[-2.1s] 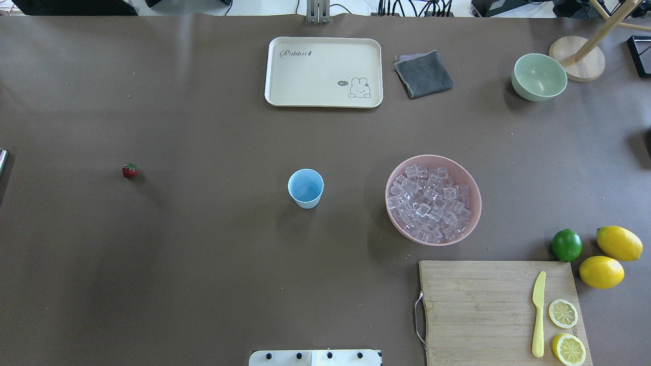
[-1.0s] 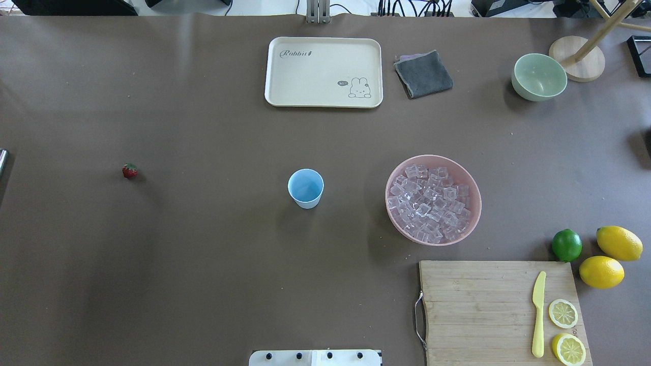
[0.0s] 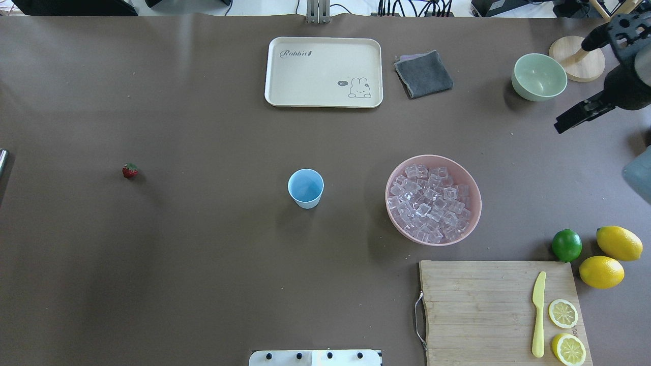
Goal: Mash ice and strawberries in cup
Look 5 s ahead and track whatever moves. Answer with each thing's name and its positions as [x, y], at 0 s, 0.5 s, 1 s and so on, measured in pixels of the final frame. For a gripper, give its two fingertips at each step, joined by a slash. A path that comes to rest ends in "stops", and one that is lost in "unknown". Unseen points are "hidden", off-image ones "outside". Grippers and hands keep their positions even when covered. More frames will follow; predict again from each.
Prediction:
clear ice cube: [423, 210] [423, 210] [423, 210] [423, 210] [423, 210] [423, 210] [423, 210] [423, 210] [421, 202] [406, 187] [364, 179]
robot's right gripper: [555, 129]/[593, 112] [450, 163]/[489, 145] [420, 190]/[457, 171] [416, 198]/[447, 177] [412, 206]/[438, 185] [407, 212]/[431, 193] [410, 212]/[427, 199] [415, 206]/[424, 199] [412, 197]/[421, 190] [394, 177]/[404, 171] [346, 167]/[357, 163]

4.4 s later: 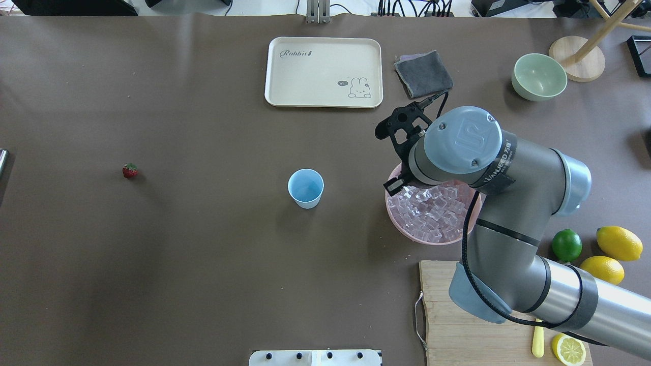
clear ice cube: [415, 189] [373, 181] [332, 172] [317, 172] [310, 180] [305, 188] stops
robot's right gripper: [401, 182]/[410, 176] [357, 168]/[367, 163] [316, 164]/[328, 160] [304, 167]/[315, 163] [301, 173]/[312, 169] [294, 176]/[305, 173] [302, 178]/[329, 171] [349, 184]/[388, 169] [395, 192]/[434, 177] [401, 196]/[438, 180] [408, 199]/[446, 184]

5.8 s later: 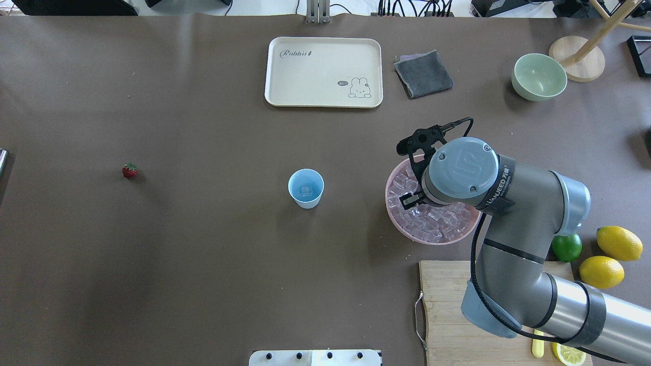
clear ice cube: hidden hidden [431, 195] [431, 195] [431, 195] hidden hidden hidden hidden hidden [404, 181]
robot's right gripper: [416, 199]/[439, 188] [422, 194]/[437, 186] [424, 190]/[440, 182] [426, 189]/[441, 181] [429, 189]/[442, 183] [427, 194]/[441, 186] [425, 195]/[442, 186] [424, 199]/[441, 190] [427, 199]/[438, 193] [427, 192]/[436, 187] [401, 180]/[410, 175]

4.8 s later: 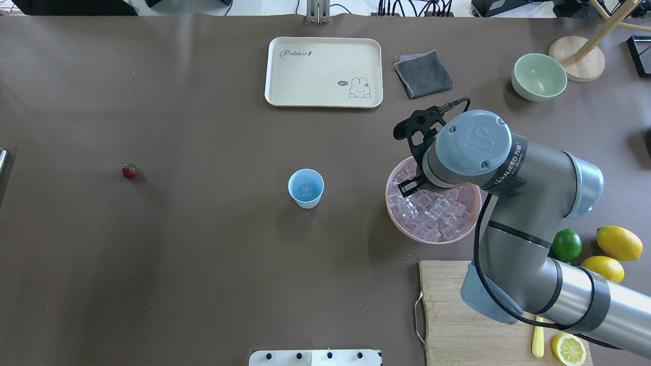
clear ice cube: [428, 187] [363, 174] [302, 180] hidden [304, 189] [309, 194] stops
robot's right gripper: [417, 186]/[426, 181] [353, 170]/[363, 166] [301, 177]/[311, 174] [294, 181]/[304, 177] [299, 181]/[314, 176] [339, 193]/[377, 175] [415, 201]/[451, 179] [426, 211]/[460, 188] [426, 202]/[447, 187] stops

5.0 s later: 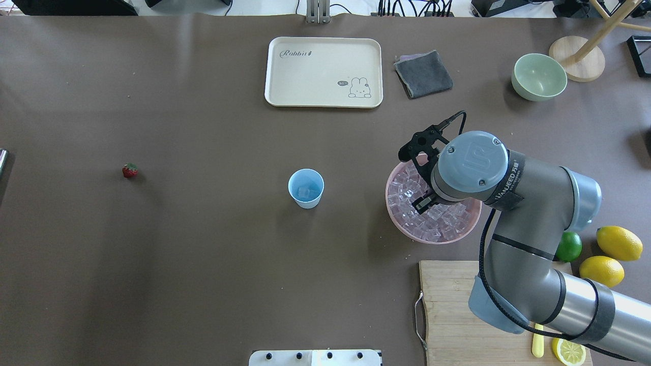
clear ice cube: [438, 204] [438, 204] [438, 204] [438, 204] [421, 197] [391, 185] [347, 173] [305, 170] [304, 178] [306, 189] [305, 193]
robot's right gripper: [428, 202]/[446, 188] [429, 204]/[445, 192] [431, 204]/[443, 195] [433, 204]/[443, 196] [431, 202]/[439, 196] [399, 184]/[408, 180] [337, 166]/[347, 162] [297, 167]/[306, 164] [298, 174]/[308, 171] [296, 184]/[316, 178] [312, 180]/[352, 169]

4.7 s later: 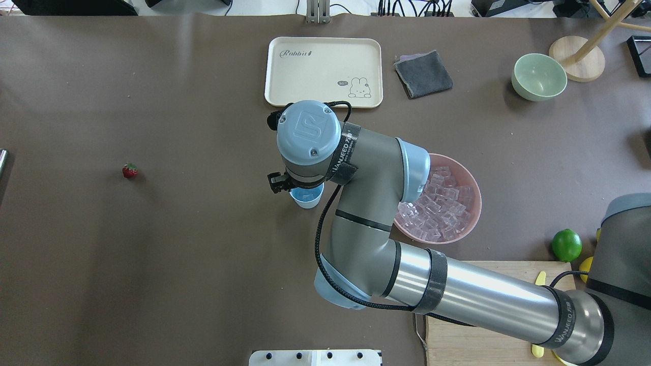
robot's left gripper: outside outside outside outside [9, 123]/[51, 115] [62, 125]/[104, 118] [73, 151]/[114, 146] [99, 171]/[139, 172] [109, 172]/[145, 175] [116, 172]/[145, 174] [125, 170]/[138, 171]
robot's right gripper: [291, 186]/[322, 177] [342, 166]/[382, 155] [447, 123]/[483, 106] [537, 90]/[569, 67] [636, 85]/outside outside outside outside outside outside outside

